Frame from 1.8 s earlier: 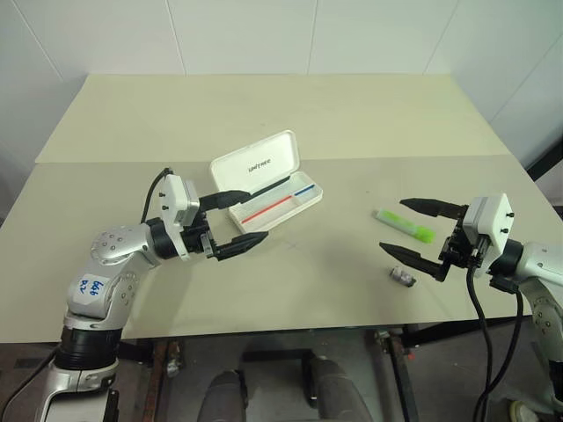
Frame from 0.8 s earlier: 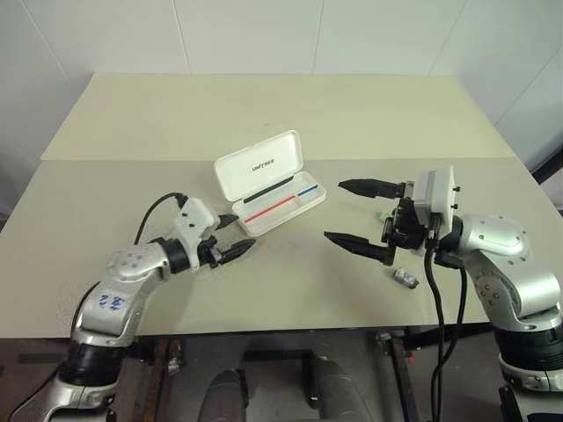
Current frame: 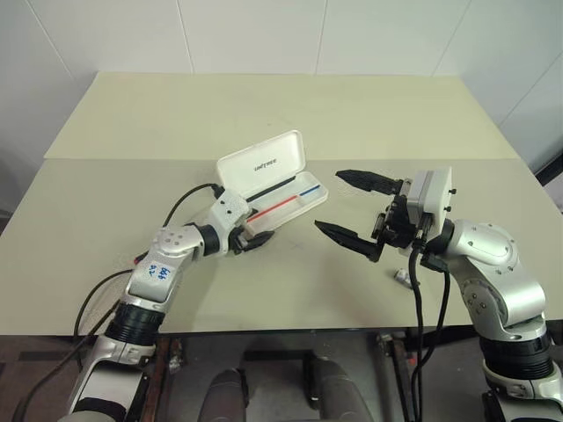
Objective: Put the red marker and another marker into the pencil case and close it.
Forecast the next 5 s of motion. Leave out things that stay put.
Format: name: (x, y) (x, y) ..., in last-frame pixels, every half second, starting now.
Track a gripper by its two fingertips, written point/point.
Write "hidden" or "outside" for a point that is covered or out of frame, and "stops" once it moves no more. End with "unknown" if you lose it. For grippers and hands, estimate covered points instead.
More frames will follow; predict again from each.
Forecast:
white pencil case: (271, 186) (271, 186) (271, 183) (273, 190) (285, 211) (297, 226) stops
left gripper: (259, 211)/(274, 232) (267, 213)/(283, 235) (273, 219)/(281, 231) (270, 230)/(275, 235) (272, 251)/(276, 256) (281, 263)/(282, 275) (277, 254)/(281, 277) (220, 229)/(236, 257) (166, 213)/(192, 244) (156, 225)/(181, 252) (170, 234)/(184, 249)
right gripper: (335, 173)/(314, 222) (336, 168)/(313, 217) (336, 164)/(312, 214) (346, 178)/(326, 227) (364, 197)/(348, 244) (376, 204)/(360, 250) (370, 202)/(353, 248) (351, 201)/(338, 250) (336, 200)/(325, 251) (335, 197)/(323, 247) (334, 193)/(321, 243)

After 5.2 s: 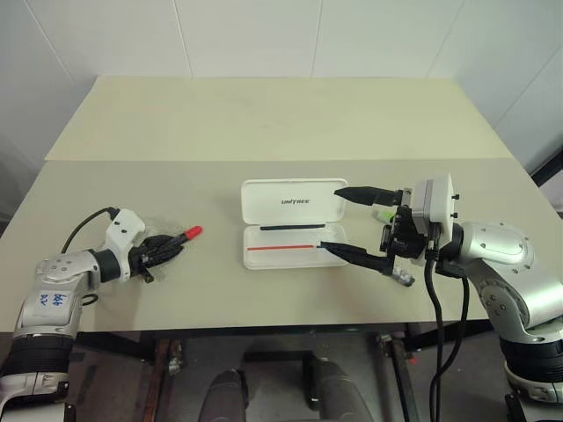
white pencil case: (295, 224) (294, 224) (293, 224) (293, 224) (293, 224) (296, 227) (296, 227) (289, 227) (286, 227) (283, 226) (280, 227)
black marker with red cap: (170, 245) (188, 244) (239, 241) (289, 233) (291, 236) (291, 235) (293, 235) (288, 234) (284, 234) (282, 233) (279, 234)
green highlighter: (407, 226) (406, 226) (405, 225) (404, 224) (404, 224) (406, 224) (406, 224) (399, 222) (396, 222) (393, 220) (390, 217)
small grey patterned eraser: (403, 277) (403, 277) hidden (401, 275) (401, 275) (401, 275) (401, 275) (397, 273) (393, 272) (391, 269) (388, 268)
left gripper: (177, 237)/(184, 247) (194, 238)/(201, 247) (244, 234)/(248, 246) (291, 227)/(294, 239) (297, 231)/(299, 243) (302, 218)/(309, 246) (297, 229)/(301, 270) (286, 207)/(292, 254) (284, 195)/(295, 242) (280, 193)/(291, 240) (263, 212)/(272, 258)
right gripper: (333, 193)/(320, 243) (341, 195)/(327, 245) (359, 204)/(343, 253) (366, 207)/(347, 256) (369, 203)/(347, 252) (369, 200)/(346, 250) (376, 200)/(353, 242) (426, 199)/(407, 229) (402, 211)/(389, 236) (402, 217)/(392, 229) (396, 213)/(389, 226)

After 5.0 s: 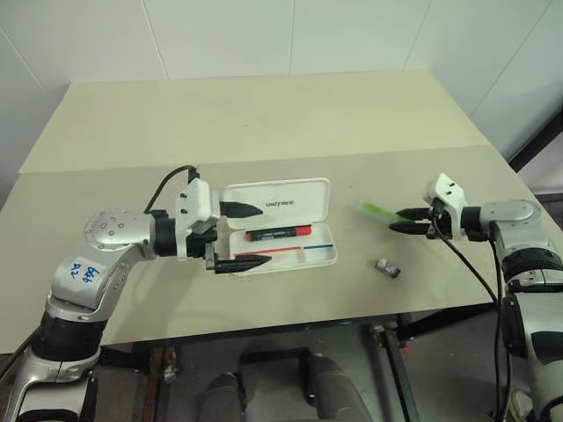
green highlighter: (390, 217) (320, 251) (276, 253) (269, 260) (269, 263) stops
small grey patterned eraser: (388, 268) (388, 270) (388, 270) (388, 270) (388, 270) (395, 274) (394, 273) (390, 269) (381, 261) (371, 252) (333, 255)
left gripper: (263, 212)/(272, 258) (233, 232)/(240, 278) (224, 240)/(229, 285) (221, 246)/(226, 290) (222, 246)/(227, 291) (231, 243)/(236, 288) (250, 240)/(254, 288) (256, 238)/(261, 285) stops
right gripper: (396, 213)/(389, 226) (328, 244)/(327, 262) (285, 246)/(283, 264) (274, 251)/(274, 268) (267, 251)/(269, 270) (298, 233)/(300, 258) (374, 250)/(363, 280) (404, 256)/(389, 284) (388, 251)/(378, 273) (373, 247)/(367, 261) (332, 249)/(328, 261)

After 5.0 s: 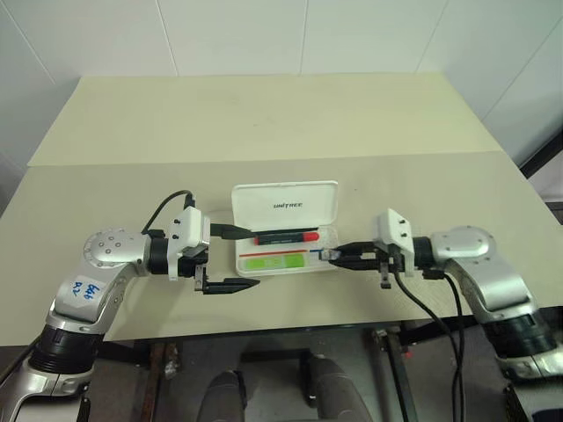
white pencil case: (287, 229) (287, 229) (287, 229) (287, 229) (288, 229) (288, 229) (289, 229) (290, 235) (292, 246) (295, 251) (295, 251)
left gripper: (256, 235)/(260, 281) (254, 237)/(259, 284) (255, 236)/(260, 283) (249, 231)/(255, 277) (237, 225)/(243, 262) (217, 217)/(220, 230) (211, 199)/(213, 202) (238, 200)/(239, 203) (250, 226)/(251, 229) (280, 256)/(280, 259) (289, 251)/(289, 254)
right gripper: (332, 249)/(328, 261) (325, 249)/(323, 261) (318, 243)/(321, 261) (353, 229)/(349, 267) (374, 221)/(366, 265) (373, 213)/(363, 258) (374, 203)/(360, 248) (371, 202)/(356, 246) (370, 204)/(354, 247) (370, 201)/(351, 244) (369, 198)/(347, 241)

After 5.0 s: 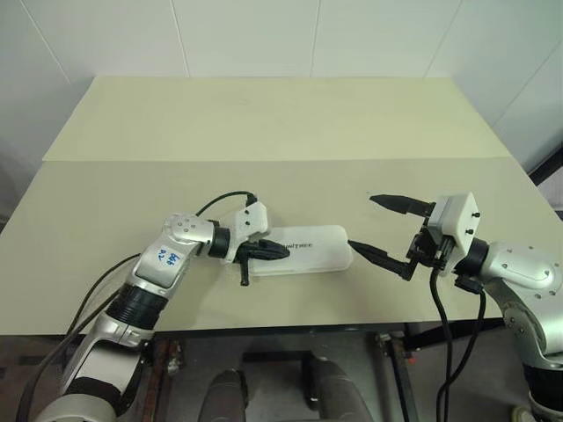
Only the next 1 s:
left gripper: (289, 251)/(289, 254) (244, 214)/(247, 230) (235, 197)/(249, 238)

